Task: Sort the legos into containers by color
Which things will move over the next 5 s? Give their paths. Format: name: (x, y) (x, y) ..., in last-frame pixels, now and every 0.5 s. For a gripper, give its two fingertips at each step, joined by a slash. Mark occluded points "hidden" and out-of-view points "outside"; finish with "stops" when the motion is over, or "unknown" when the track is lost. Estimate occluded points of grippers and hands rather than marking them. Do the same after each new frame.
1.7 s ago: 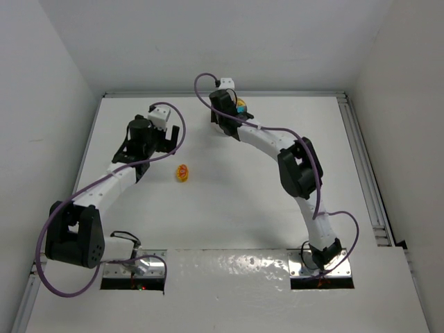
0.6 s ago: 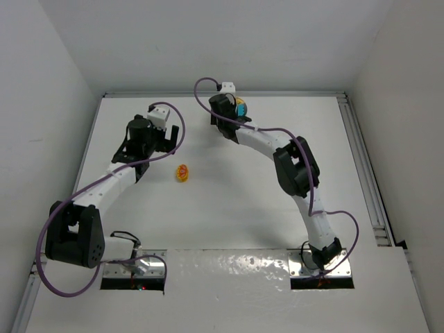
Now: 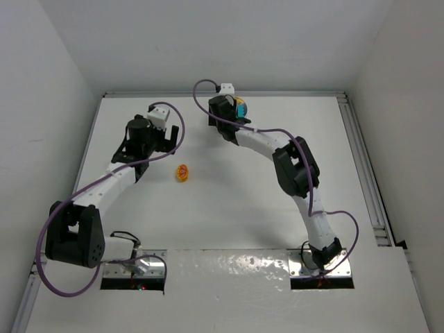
orange-yellow rounded lego piece: (182, 173) (182, 173) hidden hidden hidden hidden (249, 78) hidden (250, 98) (249, 103) (248, 108)
robot's left gripper: (151, 130)/(175, 138) (152, 132)/(176, 138) (94, 147)/(122, 141) (97, 161)/(125, 155) (95, 161)/(123, 155) (97, 158)/(126, 153) (120, 132)/(147, 133) (132, 133)/(157, 136) stops
robot's right gripper: (215, 116)/(226, 116) (213, 101)/(229, 100) (177, 141)/(196, 136) (175, 171)/(193, 165) (179, 177)/(189, 174) (188, 177)/(196, 174) (241, 87)/(250, 88) (248, 97)/(256, 98) (247, 99)/(254, 100) (247, 107)/(254, 109) (244, 110)/(252, 112)

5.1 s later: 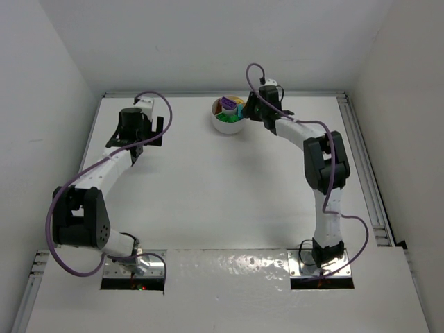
orange-yellow rounded lego piece: (248, 108) (246, 112) (244, 110) (242, 107) (240, 105) (242, 96) (236, 106) (236, 106) (237, 107) stops
robot's right gripper: (243, 112)/(251, 113) (243, 120)/(250, 121) (233, 122)/(240, 124) (224, 128)/(231, 130) (236, 113)/(242, 115) (239, 99)/(245, 101) (232, 114)/(239, 115) (234, 112)/(241, 113) stops

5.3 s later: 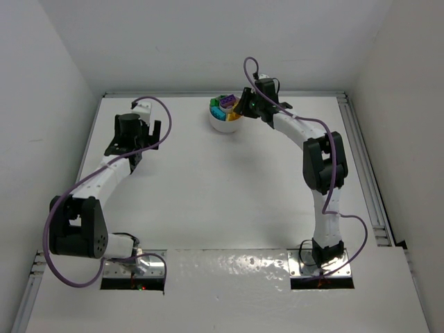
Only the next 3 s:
robot's left gripper: (126, 133)/(152, 137) (125, 133)/(151, 137) (125, 132)/(151, 136) (125, 133)/(151, 136) (121, 142)/(148, 143) (119, 147)/(146, 144) (120, 153)/(146, 150)
robot's right gripper: (235, 110)/(241, 112) (236, 110)/(239, 110) (231, 109)/(234, 110) (252, 98)/(253, 99) (301, 124)/(322, 135) (310, 143)/(334, 154) (318, 153)/(342, 166)

